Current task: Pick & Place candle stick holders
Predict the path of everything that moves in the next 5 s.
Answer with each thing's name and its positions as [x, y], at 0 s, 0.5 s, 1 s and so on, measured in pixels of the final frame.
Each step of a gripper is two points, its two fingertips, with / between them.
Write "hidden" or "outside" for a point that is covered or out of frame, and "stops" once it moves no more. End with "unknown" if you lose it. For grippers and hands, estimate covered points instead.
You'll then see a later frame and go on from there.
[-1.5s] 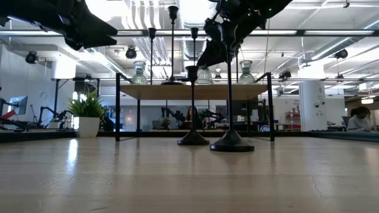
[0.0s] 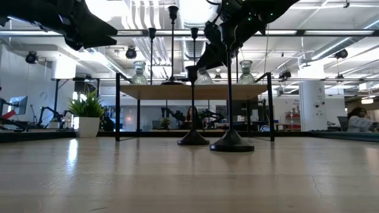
robot's right gripper: [196, 66]/[199, 69] [194, 64]/[197, 67] [193, 58]/[196, 61] [195, 64]/[198, 67] [196, 66]/[199, 68] [195, 64]/[200, 68] [206, 65]/[209, 69] [209, 68]/[211, 70] [209, 68]/[209, 68] [202, 70]/[202, 70] [200, 70]/[200, 70]

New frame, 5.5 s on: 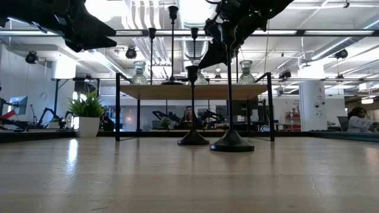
robot's right gripper: [199, 67]/[199, 67] [198, 65]/[198, 65] [197, 64]/[197, 64] [196, 64]/[196, 64] [196, 64]/[196, 64] [196, 65]/[196, 65] [199, 68]/[199, 68] [202, 53]/[202, 53] [211, 29]/[211, 29] [236, 24]/[236, 24] [251, 26]/[251, 26]

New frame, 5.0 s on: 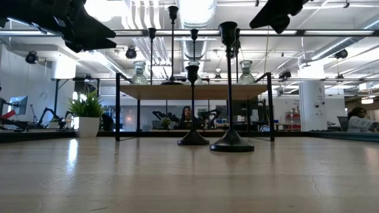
tall black candlestick holder: [230, 91] [230, 91] [230, 91] [230, 91] [225, 57] [220, 24] [214, 18] [209, 39] [200, 44] [195, 49] [195, 50]
robot's right gripper: [251, 26]/[251, 26] [259, 38]/[259, 38] [260, 62]/[258, 66] [229, 67]/[227, 73] [218, 43]/[218, 43] [215, 3]/[215, 3] outside [206, 22]/[206, 23] [197, 30]/[197, 30] [192, 35]/[192, 35] [191, 36]/[191, 36]

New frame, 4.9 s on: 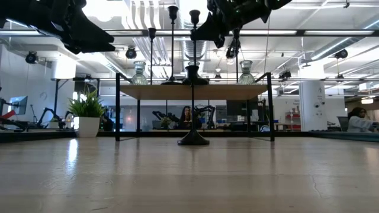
robot's right gripper: [192, 36]/[192, 36] [191, 36]/[191, 36] [192, 38]/[192, 38] [190, 40]/[190, 40] [189, 40]/[189, 40] [189, 38]/[189, 41] [189, 39]/[190, 44] [189, 39]/[190, 43] stops

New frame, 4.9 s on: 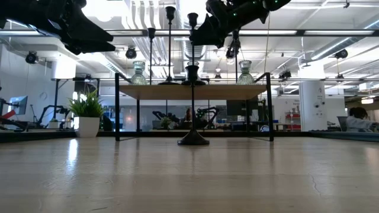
robot's left gripper: [114, 46]/[112, 38] [114, 46]/[112, 38] [114, 47]/[112, 38] [112, 46]/[104, 37] [92, 48]/[72, 37] [88, 56]/[67, 45] stops
robot's right gripper: [190, 38]/[192, 43] [196, 39]/[197, 43] [211, 43]/[211, 48] [236, 39]/[234, 45] [240, 37]/[238, 43] [240, 63]/[239, 67] [223, 83]/[223, 86] [203, 93]/[205, 96] [194, 91]/[196, 93] [191, 87]/[193, 88] [191, 98]/[193, 99]

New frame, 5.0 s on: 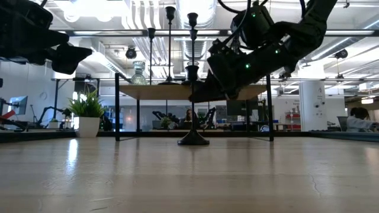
short black candlestick holder: [193, 108] [195, 102] [210, 68] [225, 46] [223, 54] [217, 58] stops
robot's right gripper: [191, 98]/[193, 99] [189, 95]/[190, 96] [204, 57]/[204, 57] [226, 33]/[226, 33] [221, 46]/[221, 46] [211, 49]/[211, 49] [213, 49]/[213, 49] stops

